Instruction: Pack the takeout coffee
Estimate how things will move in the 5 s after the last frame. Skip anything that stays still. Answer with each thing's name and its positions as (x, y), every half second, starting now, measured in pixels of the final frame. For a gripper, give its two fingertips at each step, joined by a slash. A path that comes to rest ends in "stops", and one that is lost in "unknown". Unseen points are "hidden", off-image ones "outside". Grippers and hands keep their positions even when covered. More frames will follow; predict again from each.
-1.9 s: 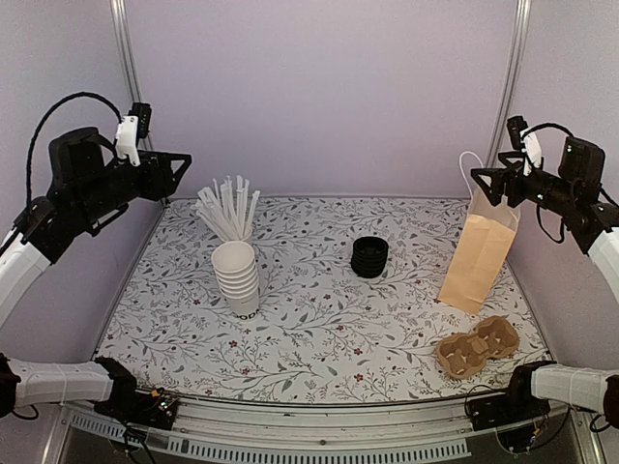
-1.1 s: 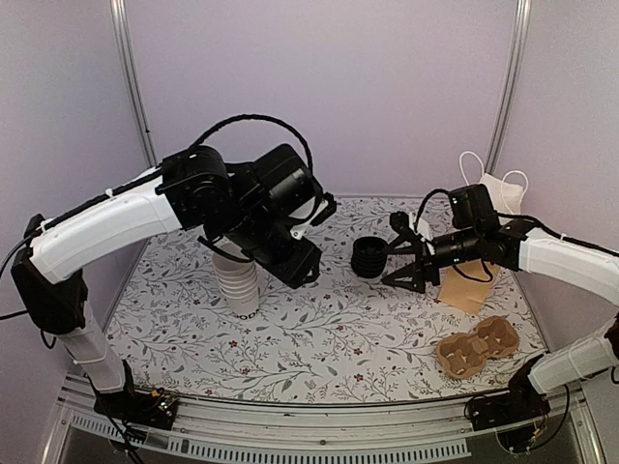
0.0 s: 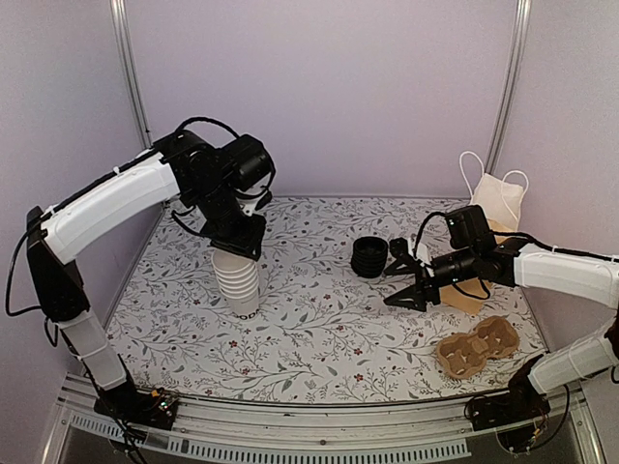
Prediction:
stack of white paper cups: (238, 281) (237, 281) (254, 277) (270, 281) (277, 282) (276, 280) stops
white paper cup: (235, 267) (234, 267) (242, 256) (265, 250) (285, 260) (302, 286) (319, 311) (324, 324) (324, 331) stops
robot's left gripper: (242, 254)/(257, 258) (248, 266)/(248, 266) (252, 250)/(253, 250) (280, 243)/(280, 243) (293, 234)/(293, 235) (310, 233)/(310, 233) (338, 320)/(338, 320) (339, 337)/(339, 337) (333, 344)/(333, 344) (325, 312)/(336, 332) (233, 238)/(252, 243)
robot's right gripper: (386, 302)/(385, 273) (386, 302)/(386, 273) (386, 302)/(386, 274) (386, 303)/(386, 275) (387, 303)/(387, 275) (388, 297)/(390, 270) (401, 273)/(408, 248) (402, 270)/(410, 246) (402, 271)/(410, 246) (401, 273)/(409, 248) (401, 275)/(408, 251)

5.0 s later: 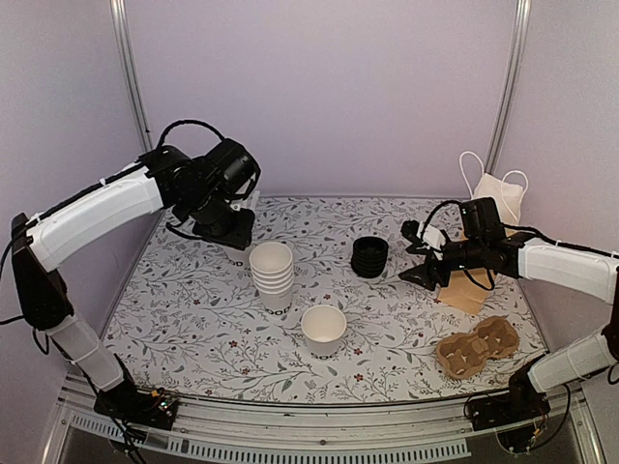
stack of white paper cups: (274, 277) (273, 277) (265, 278) (233, 281) (194, 268) (172, 252) (173, 234) stops
robot's left gripper: (231, 239)/(250, 244) (242, 245)/(255, 248) (252, 253)/(253, 253) (205, 263)/(205, 263) (154, 252)/(155, 251) (145, 232)/(146, 232) (151, 214)/(153, 213) (143, 203)/(153, 199) (200, 170)/(211, 171) (273, 199)/(287, 206) (279, 206)/(292, 213)
robot's right gripper: (401, 275)/(408, 251) (401, 279)/(408, 255) (402, 281)/(408, 256) (401, 284)/(407, 260) (401, 285)/(407, 260) (401, 287)/(406, 263) (400, 288)/(405, 264) (400, 288)/(405, 265) (389, 251)/(396, 228) (373, 239)/(377, 224) (368, 260)/(373, 247)

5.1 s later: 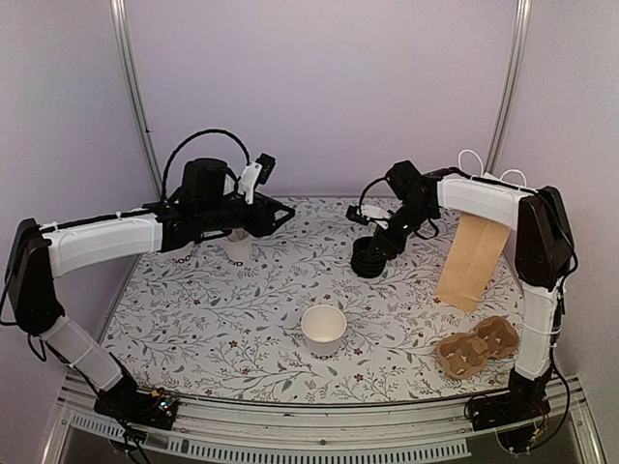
black cup lid: (370, 247) (370, 247) (370, 247) (370, 247) (371, 247) (372, 247) (371, 242) (369, 233) (367, 228) (364, 223) (362, 219)
robot's left gripper: (282, 207)/(294, 213) (287, 214)/(299, 220) (289, 215)/(301, 221) (290, 217)/(301, 222) (291, 217)/(302, 222) (290, 222)/(301, 226) (291, 221)/(301, 225) (296, 224)/(308, 233) (306, 234)/(328, 265) (331, 225)/(366, 263) (347, 207)/(384, 240)
robot's right gripper: (368, 260)/(373, 247) (367, 260)/(371, 251) (365, 257)/(369, 248) (365, 259)/(368, 251) (365, 259)/(368, 253) (366, 259)/(367, 256) (367, 258)/(367, 257) (366, 248)/(366, 247) (370, 235)/(369, 234) (374, 227)/(373, 226) (375, 229)/(373, 229)

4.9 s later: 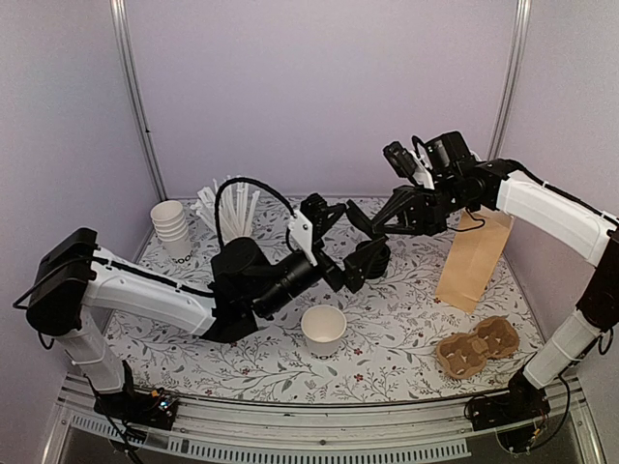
black cup lid: (362, 219) (364, 219) (365, 218) (365, 218) (363, 220) (360, 223) (326, 271) (320, 293) (322, 308) (322, 315) (323, 319)
robot's left gripper: (346, 208)/(384, 242) (348, 209)/(383, 237) (348, 210)/(383, 239) (350, 214)/(382, 241) (351, 218)/(377, 241) (344, 222)/(368, 245) (306, 266)/(329, 290) (291, 300)/(314, 324) (303, 302)/(325, 327) (304, 303)/(326, 328) (306, 305)/(328, 331)
robot's right gripper: (375, 229)/(373, 228) (376, 228)/(374, 227) (377, 227)/(375, 226) (379, 228)/(376, 227) (380, 230)/(374, 228) (401, 216)/(391, 206) (396, 249)/(388, 237) (394, 266)/(389, 253) (393, 270)/(388, 257) stops

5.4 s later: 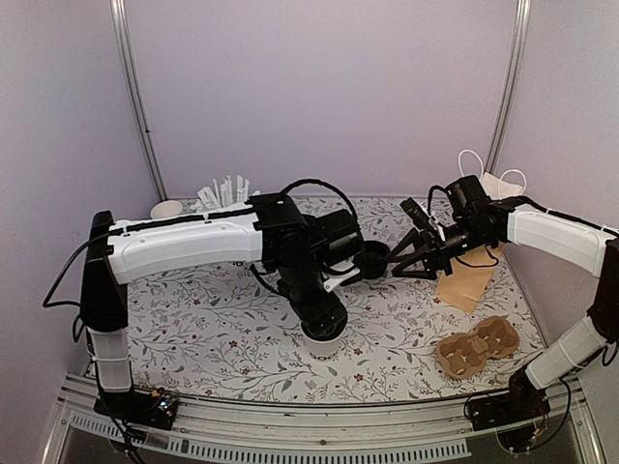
robot's left gripper: (306, 306)/(329, 333) (306, 306)/(329, 334) (273, 286)/(304, 311) (265, 311)/(289, 313) (290, 321)/(309, 321) (286, 317)/(308, 317) (294, 309)/(313, 308) (302, 319)/(318, 318) (304, 319)/(318, 317) stops
robot's right gripper: (394, 273)/(389, 260) (394, 274)/(388, 261) (376, 286)/(373, 274) (354, 311)/(349, 294) (344, 325)/(339, 309) (350, 332)/(345, 316) (354, 356)/(348, 340) (347, 343)/(347, 336) (342, 333)/(343, 331) stops

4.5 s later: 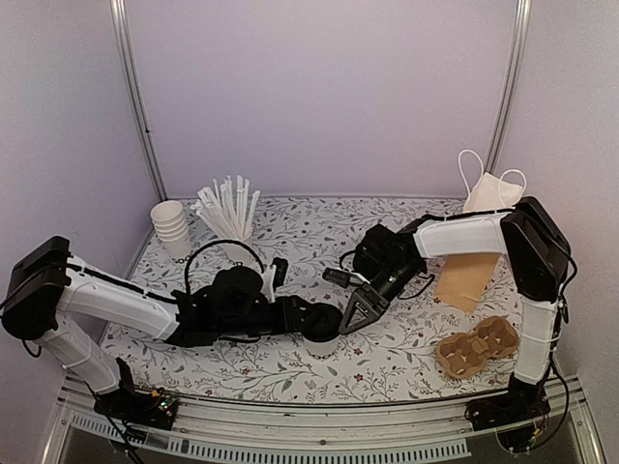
robot's left gripper: (306, 317)/(320, 315) (307, 317)/(320, 315) (307, 317)/(320, 314) (307, 305)/(330, 310) (285, 309)/(311, 308) (290, 332)/(313, 328) (285, 317)/(308, 314) (294, 308)/(316, 306) (307, 312)/(323, 310) (306, 314)/(319, 310) (311, 297)/(333, 299)
robot's right gripper: (342, 331)/(344, 332) (343, 329)/(346, 331) (344, 328)/(346, 329) (348, 316)/(350, 311) (344, 305)/(346, 298) (338, 304)/(339, 298) (349, 320)/(348, 315) (347, 317)/(348, 313) (342, 320)/(343, 319) (341, 325)/(345, 326) (344, 319)/(345, 315)

